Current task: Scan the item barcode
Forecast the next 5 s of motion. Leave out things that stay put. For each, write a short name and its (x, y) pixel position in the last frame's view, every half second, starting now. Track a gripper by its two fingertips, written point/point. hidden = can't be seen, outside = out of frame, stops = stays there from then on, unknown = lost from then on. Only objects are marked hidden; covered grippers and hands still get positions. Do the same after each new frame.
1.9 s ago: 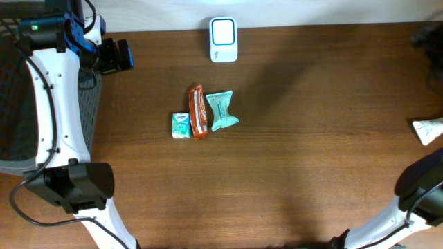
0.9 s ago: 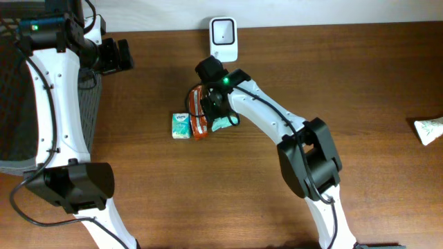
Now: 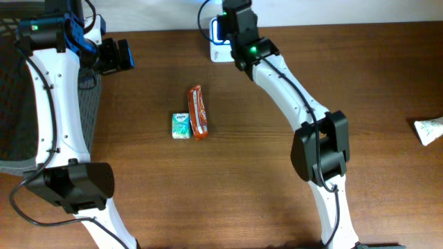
red snack bar: (198, 112) (198, 112) (198, 112) (198, 112) (198, 112) (198, 112) (198, 112) (199, 115) (259, 105) (257, 117) (256, 119)
robot's right gripper: (230, 12)/(230, 12) (229, 24)/(230, 24) (406, 74)/(407, 74) (427, 95)/(436, 106) (297, 58)/(322, 74) (203, 95)/(232, 90) (197, 119)/(216, 118) (200, 128)/(200, 127) (265, 122)/(265, 122) (249, 131)/(256, 128) (259, 95)/(277, 94)

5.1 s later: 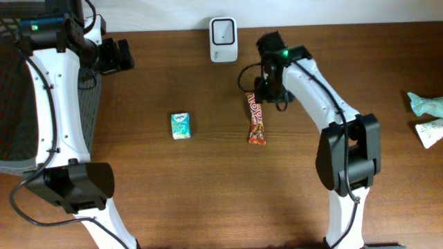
red snack bar: (256, 119) (257, 120) (235, 31) (235, 33) (417, 104) (415, 116) (414, 121) stops
small green tissue pack: (181, 126) (181, 126) (181, 126) (181, 126) (181, 126) (181, 126) (181, 126) (187, 126) (216, 125) (234, 119) hidden
robot's right gripper: (259, 99)/(277, 98) (249, 116)/(262, 115) (230, 21)/(230, 21) (237, 29)/(237, 29) (429, 93)/(429, 93) (388, 72)/(405, 93) (221, 84)/(243, 86) (179, 129)/(189, 128) (239, 118)/(251, 117) (212, 115)/(229, 110) (226, 120)/(227, 120)

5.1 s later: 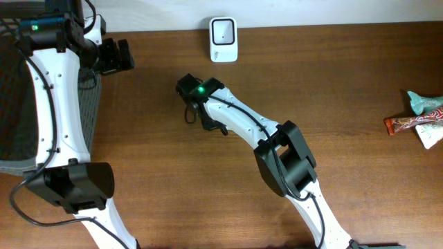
small green tissue pack: hidden hidden (242, 113) (237, 114) (237, 115) (235, 117) hidden hidden hidden hidden (439, 145)
robot's right gripper: (227, 120)/(227, 120) (214, 117)/(214, 117) (248, 108)/(268, 110) (236, 120)/(240, 120) (241, 105)/(254, 105) (241, 107)/(241, 107) (228, 20)/(228, 20) (286, 14)/(286, 14) outside outside (442, 129)/outside

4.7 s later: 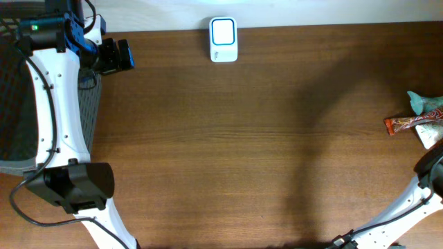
robot's right gripper: outside outside (394, 64)/(434, 90) (327, 110)/(369, 122) (316, 123)/(355, 130) (307, 149)/(340, 148) (320, 144)/(355, 143) (320, 149)/(357, 149) stops

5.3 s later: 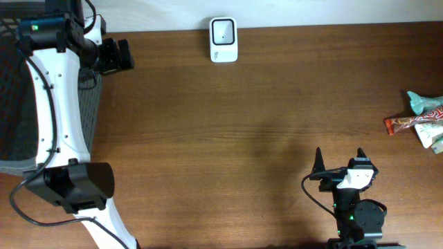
robot's left gripper: (96, 74)/(132, 63) (98, 87)/(134, 76) (119, 43)/(165, 46) (81, 151)/(129, 148) (87, 154)/(132, 151) (101, 147)/(144, 150) (112, 160)/(147, 157) (109, 159)/(148, 158) (103, 161)/(141, 157) stops

